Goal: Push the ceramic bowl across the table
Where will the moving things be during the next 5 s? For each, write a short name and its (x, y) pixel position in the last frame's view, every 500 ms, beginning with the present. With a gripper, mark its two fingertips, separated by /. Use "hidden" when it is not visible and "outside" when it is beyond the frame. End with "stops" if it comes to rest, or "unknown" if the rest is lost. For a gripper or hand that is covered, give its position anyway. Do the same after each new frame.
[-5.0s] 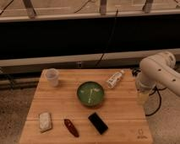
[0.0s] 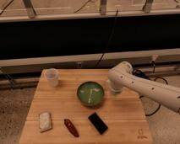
robot's right gripper: (112, 98)/(111, 96) (110, 98)/(110, 97) (104, 97)/(104, 97) (95, 98)/(95, 97) (90, 99)/(89, 99) (85, 100)/(84, 99) (82, 101)/(82, 100) (79, 102)/(78, 102) (78, 104)/(78, 103) (78, 104)/(77, 103) (81, 100)/(80, 99)

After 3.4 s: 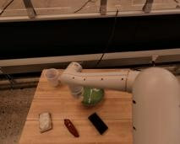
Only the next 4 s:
green ceramic bowl: (91, 94) (91, 94) (91, 94) (91, 94) (90, 94) (89, 95) (85, 96) (79, 97) (73, 98)
robot's right gripper: (79, 102)/(79, 101) (78, 103)/(78, 102) (78, 104)/(77, 103) (81, 100)/(80, 100) (80, 100)/(80, 99) (79, 100)/(79, 99) (75, 101)/(74, 100) (69, 102)/(68, 101) (63, 103)/(62, 102)

